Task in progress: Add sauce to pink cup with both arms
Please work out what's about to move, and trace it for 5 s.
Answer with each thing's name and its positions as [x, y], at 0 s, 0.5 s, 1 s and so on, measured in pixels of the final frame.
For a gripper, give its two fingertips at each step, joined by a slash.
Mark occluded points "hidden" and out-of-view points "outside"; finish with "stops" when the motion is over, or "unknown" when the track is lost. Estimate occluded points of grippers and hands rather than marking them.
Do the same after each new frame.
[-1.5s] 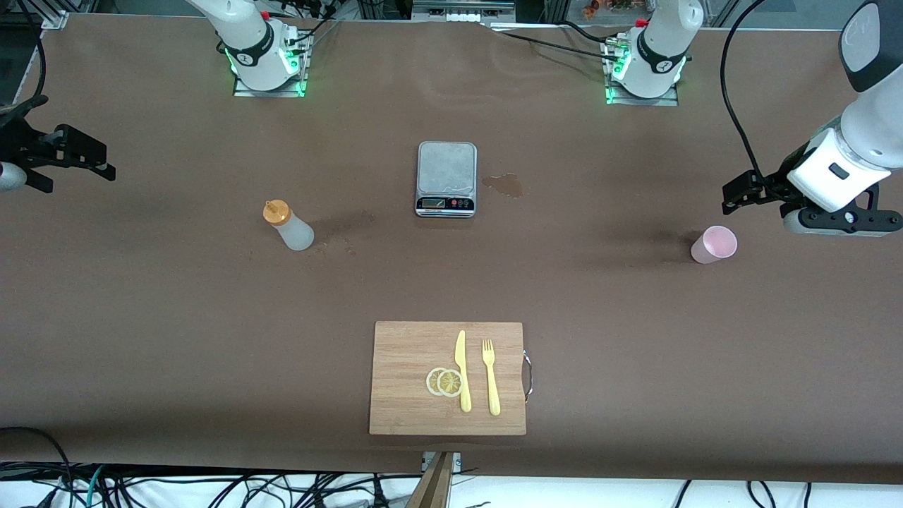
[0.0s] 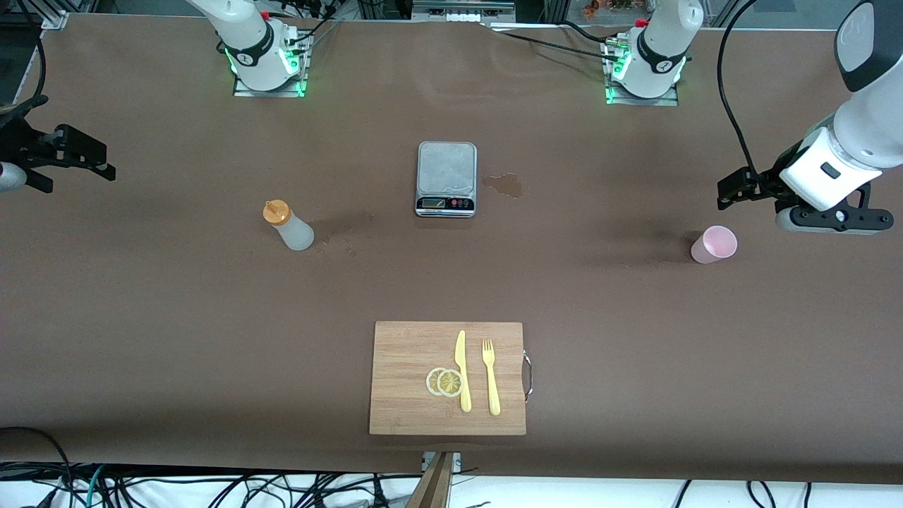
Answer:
pink cup: [714, 244] [714, 244] [714, 244] [714, 244] [714, 244] [714, 244] [714, 244] [714, 244] [702, 241] [691, 239] [679, 236]
robot's left gripper: [722, 204]/[774, 206] [722, 204]/[774, 206] [721, 203]/[772, 205] [720, 201]/[771, 203] [728, 202]/[778, 203] [750, 219]/[797, 221] [724, 232]/[765, 235] [720, 245]/[746, 246] [732, 248]/[734, 248] [729, 243]/[731, 243] [697, 239]/[698, 239]

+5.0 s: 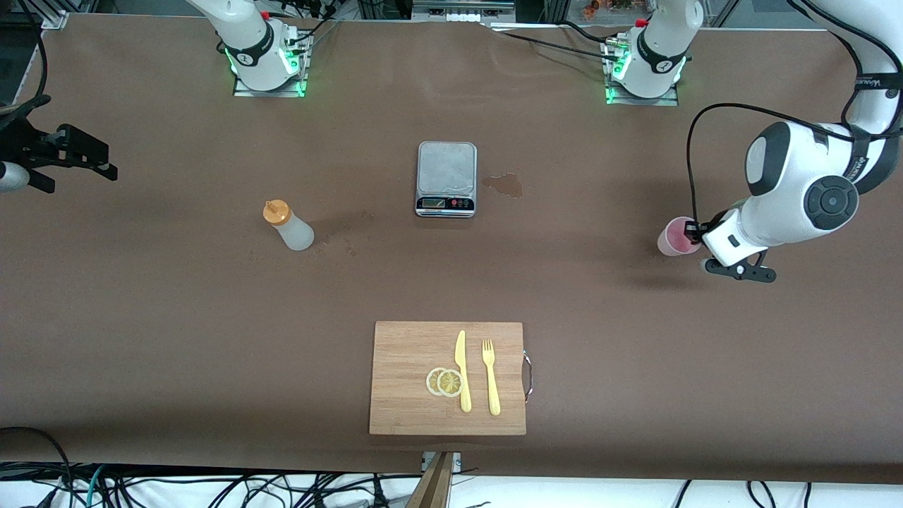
pink cup: [679, 236] [604, 213] [530, 190] [466, 169] [444, 159] stops
robot's left gripper: [695, 239]/[697, 239] [644, 233]/[646, 233] [558, 205]/[560, 205] [474, 165]/[476, 165] [455, 159]/[463, 159] [453, 144]/[490, 140] [506, 146]/[551, 142] [619, 176]/[671, 178] [735, 198]/[788, 202] [723, 196]/[776, 203] [721, 196]/[773, 203]
robot's right gripper: [55, 187]/[112, 175] [55, 187]/[112, 175] [54, 187]/[112, 175] [54, 187]/[112, 175] [54, 187]/[112, 175] [54, 187]/[112, 175] [46, 186]/[105, 175] [61, 176]/[118, 161] [115, 197]/[154, 160] [170, 241]/[183, 196] [209, 250]/[211, 206]

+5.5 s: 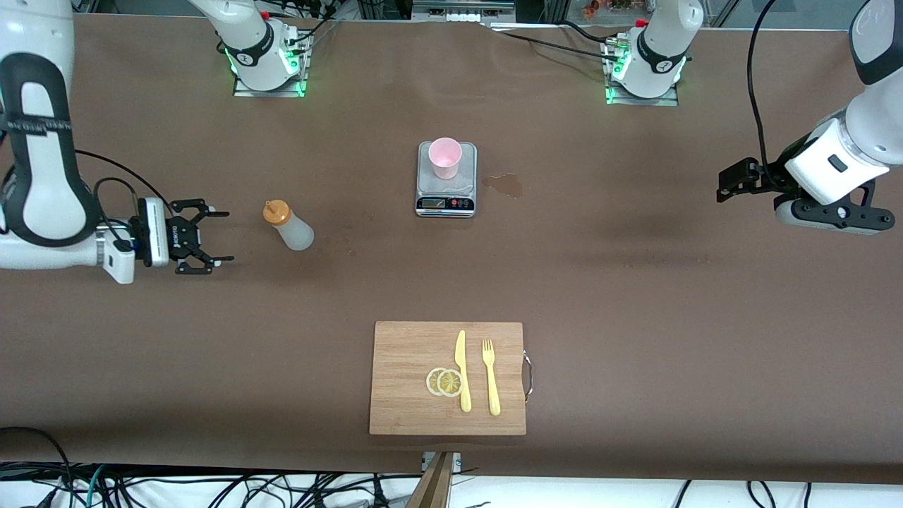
sauce bottle with orange cap: [289, 226] [289, 226] [292, 222] [293, 222] [295, 222] [300, 219] [325, 200] [352, 183] [368, 168] [380, 155] [388, 144]
robot's right gripper: [233, 256]/[228, 216] [269, 245]/[260, 209] [293, 232]/[285, 199] [307, 232]/[299, 200] [317, 223]/[314, 210] [320, 224]/[317, 213] [343, 207]/[341, 196] [359, 192]/[358, 182] [374, 177]/[374, 167] [381, 167]/[383, 158] [386, 157]/[387, 148]

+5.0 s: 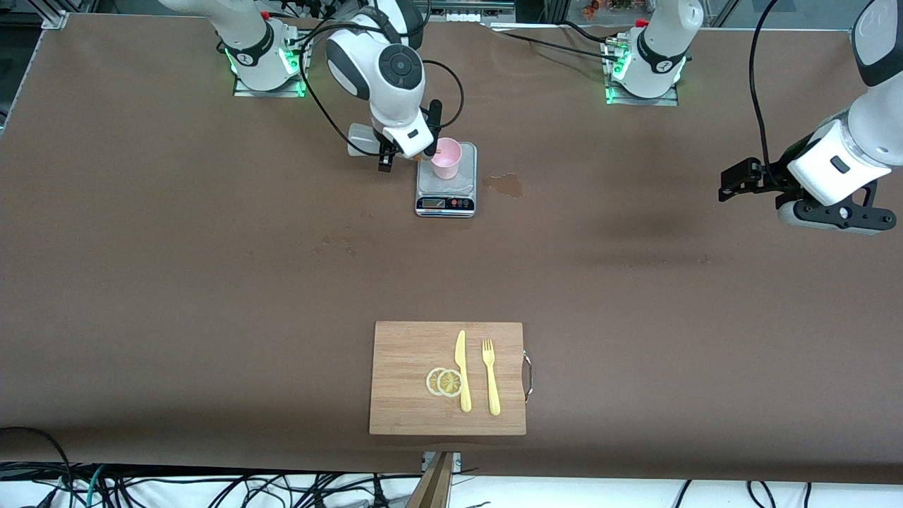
sauce bottle with orange cap: [388, 144] [387, 140] [388, 136] [388, 137] [386, 129] [368, 143] [348, 156] [316, 182] [277, 203] [260, 215] [262, 216]
robot's right gripper: [386, 158]/[387, 149] [381, 152]/[382, 143] [382, 152]/[383, 142] [386, 151]/[388, 142] [389, 141]/[391, 131] [375, 150]/[376, 139] [357, 169]/[357, 157] [331, 193]/[328, 181] [298, 209]/[294, 200] [282, 213]/[279, 205] [280, 214]/[277, 205]

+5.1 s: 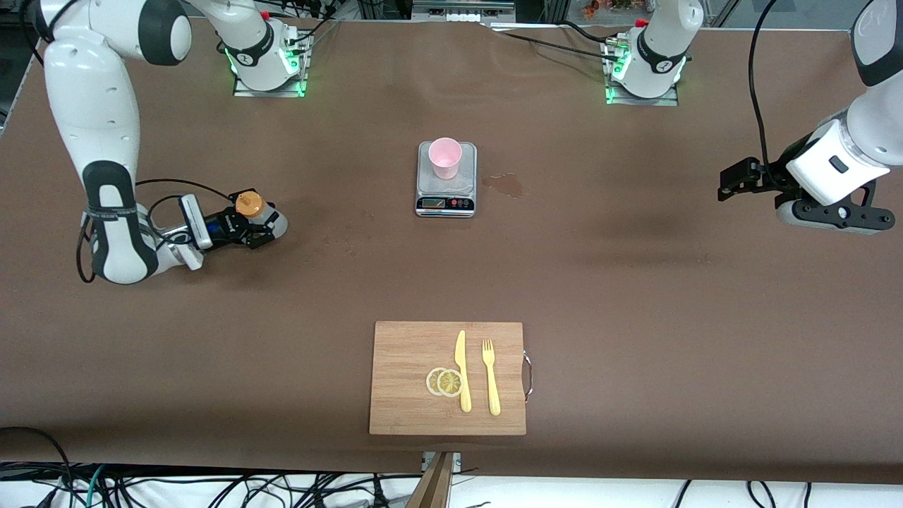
robot's right gripper: [283, 211]/[280, 202] [292, 208]/[289, 199] [296, 223]/[286, 198] [272, 232]/[259, 199] [196, 229]/[182, 191] [141, 212]/[143, 163] [113, 176]/[148, 135] [125, 159]/[174, 135] [95, 178]/[152, 159] [94, 177]/[152, 170] unknown

